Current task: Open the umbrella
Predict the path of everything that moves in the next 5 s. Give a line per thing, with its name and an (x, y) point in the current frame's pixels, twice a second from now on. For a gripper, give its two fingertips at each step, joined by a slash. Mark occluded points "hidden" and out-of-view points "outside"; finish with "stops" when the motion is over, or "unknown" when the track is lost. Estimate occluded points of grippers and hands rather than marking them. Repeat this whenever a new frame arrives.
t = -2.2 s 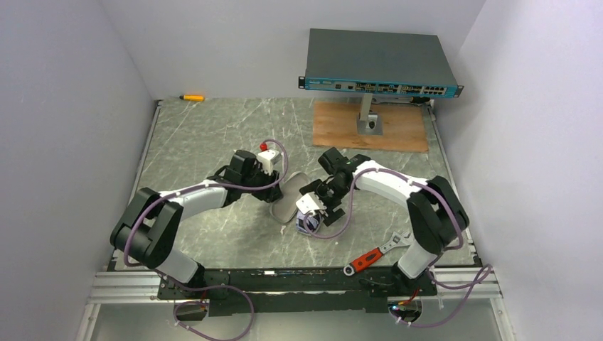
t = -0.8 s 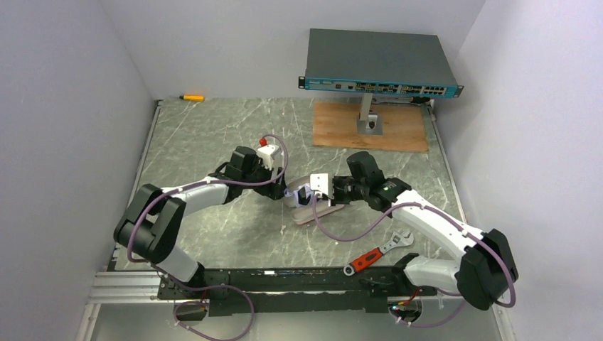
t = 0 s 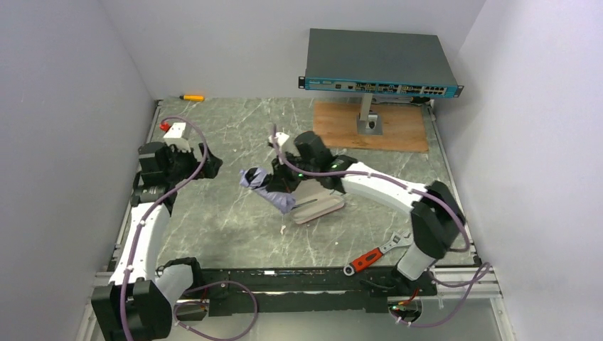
lavender and black folding umbrella: (269, 190) (281, 218) (308, 221) (317, 216) (327, 211) (351, 197) (299, 193) (286, 196) (284, 199) (282, 200) (280, 195)
beige clamshell case: (314, 201) (318, 203) (333, 193) (338, 188) (344, 183) (367, 166) stops
robot's left gripper: (198, 160)/(222, 161) (186, 173)/(212, 174) (187, 177)/(213, 180) (194, 183)/(218, 188) (190, 169)/(216, 176) (195, 169)/(219, 177) (230, 171)/(242, 200) (268, 172)/(265, 203) (270, 188)/(268, 196) (265, 195)/(264, 205) (274, 191)/(275, 197)
robot's right gripper: (269, 188)/(269, 187) (279, 213)/(280, 212) (306, 217)/(306, 216) (310, 220)/(310, 219) (319, 215)/(320, 214) (351, 192)/(352, 192) (298, 190)/(298, 189) (284, 192)/(285, 191) (281, 194)/(281, 193) (307, 174)/(317, 151) (302, 200)/(307, 166)

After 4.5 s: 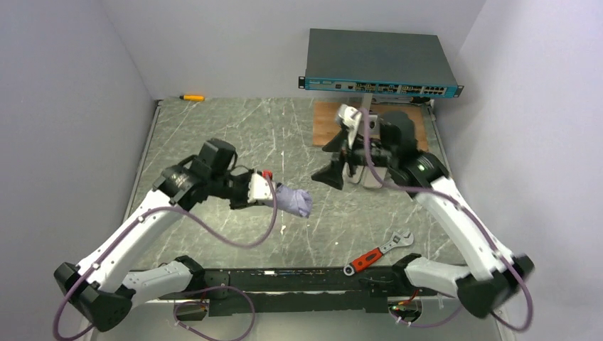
lavender and black folding umbrella: (282, 198) (280, 195) (278, 192) (297, 186) (297, 177) (293, 177) (301, 173) (307, 180) (305, 190) stops
robot's left gripper: (265, 193)/(264, 203) (274, 192)/(275, 197) (276, 195)/(277, 199) (247, 164)/(254, 175) (241, 165)/(243, 173) (256, 174)/(259, 186) (238, 161)/(238, 161) (185, 133)/(204, 140) (224, 152)/(229, 184) (223, 161)/(222, 174) (195, 154)/(195, 163)
robot's right gripper: (311, 176)/(321, 149) (301, 206)/(304, 171) (293, 211)/(291, 176) (305, 193)/(305, 182) (303, 181)/(308, 169) (298, 186)/(302, 173) (305, 185)/(309, 173) (324, 194)/(327, 182) (318, 200)/(321, 189) (318, 202)/(321, 191) (328, 199)/(331, 187)

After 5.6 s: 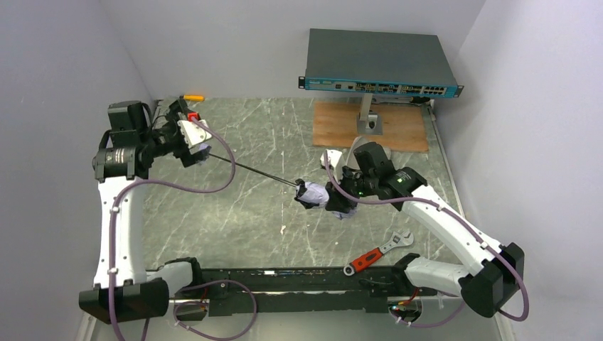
lavender and black folding umbrella: (313, 193) (296, 186) (293, 190) (294, 195) (292, 196) (289, 194) (290, 191) (290, 190) (290, 192) (292, 192) (294, 188)
robot's left gripper: (198, 115)/(212, 147) (254, 157)/(254, 192) (279, 168)/(269, 199) (283, 187)/(281, 193) (279, 190)/(276, 197) (280, 176)/(273, 199) (288, 195)/(283, 212) (300, 202)/(296, 211) (297, 208)/(297, 208) (271, 242)/(271, 242) (286, 201)/(281, 222)
robot's right gripper: (327, 206)/(331, 197) (306, 197)/(310, 190) (299, 201)/(302, 194) (300, 207)/(304, 196) (307, 223)/(310, 203) (307, 216)/(308, 210) (305, 209)/(307, 204) (304, 210)/(306, 205) (306, 211)/(307, 206) (308, 198)/(310, 194) (310, 201)/(312, 197)

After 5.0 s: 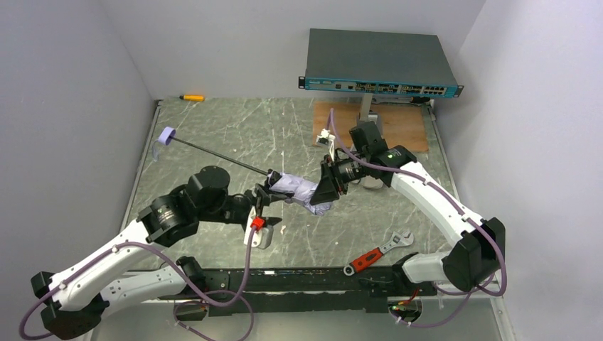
lavender and black folding umbrella: (294, 187) (294, 189) (295, 189) (292, 193) (294, 192) (295, 196) (300, 184) (299, 153) (283, 153) (277, 158) (272, 168)
robot's left gripper: (287, 198)/(283, 219) (299, 196)/(296, 209) (300, 201)/(300, 201) (290, 228)/(290, 228) (278, 190)/(273, 223) (263, 169)/(263, 195) (253, 158)/(261, 189) (219, 126)/(233, 127) (219, 106)/(225, 105) (220, 102)/(220, 102) (250, 134)/(250, 134)
robot's right gripper: (310, 201)/(312, 197) (310, 202)/(312, 198) (310, 202)/(312, 198) (309, 203)/(311, 200) (311, 201)/(312, 197) (317, 206)/(319, 197) (323, 194)/(327, 184) (312, 169)/(319, 161) (296, 173)/(301, 164) (291, 185)/(302, 165) (310, 163)/(329, 140)

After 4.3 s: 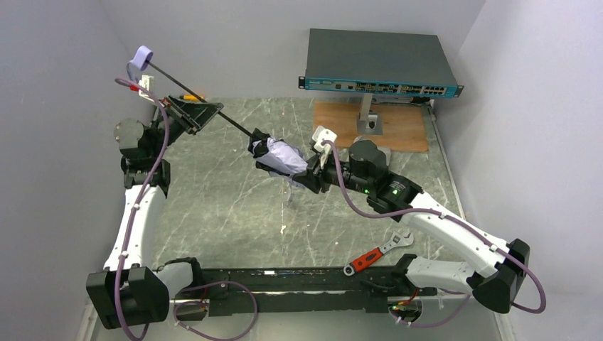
lavender and black folding umbrella: (278, 155) (274, 165) (269, 174) (258, 179) (273, 179) (288, 193) (291, 199) (291, 200) (289, 201) (290, 202) (283, 193)
robot's left gripper: (220, 105)/(220, 104) (247, 108)/(247, 109) (260, 133)/(260, 134) (248, 140)/(248, 141) (261, 125)/(261, 125) (275, 132)/(275, 132) (276, 127)/(276, 128) (281, 146)/(281, 146) (282, 145)/(282, 145) (228, 137)/(244, 154) (248, 141)/(266, 158)
robot's right gripper: (294, 175)/(299, 166) (300, 177)/(316, 151) (315, 166)/(334, 144) (316, 170)/(333, 146) (313, 171)/(328, 148) (281, 169)/(289, 147) (275, 168)/(277, 161) (280, 178)/(286, 156) (267, 166)/(268, 159) (271, 154)/(272, 152) (266, 150)/(266, 148)

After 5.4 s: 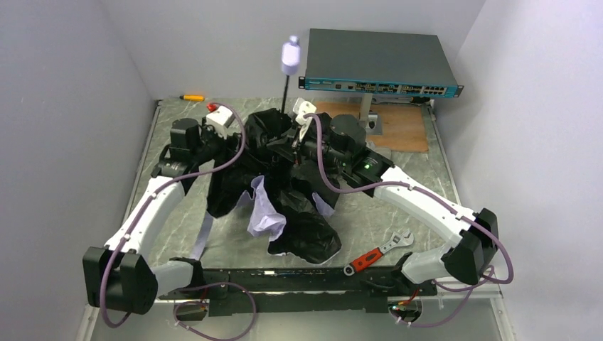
lavender and black folding umbrella: (276, 185) (274, 185) (271, 187) (268, 183) (261, 181) (258, 174) (255, 174) (256, 183) (266, 204) (267, 195) (271, 188)
robot's left gripper: (227, 139)/(245, 150) (216, 137)/(236, 149) (228, 146)/(239, 162) (256, 176)/(257, 180) (230, 196)/(230, 197) (227, 155)/(234, 171) (262, 161)/(263, 166) (275, 170)/(277, 185) (273, 178)/(274, 204) (266, 160)/(274, 193) (250, 120)/(258, 135)
robot's right gripper: (268, 143)/(269, 142) (267, 149)/(268, 147) (263, 155)/(264, 154) (262, 149)/(263, 148) (267, 137)/(268, 135) (262, 135)/(263, 133) (251, 132)/(252, 130) (248, 133)/(250, 132) (252, 146)/(253, 144) (261, 135)/(262, 134) (257, 147)/(258, 146)

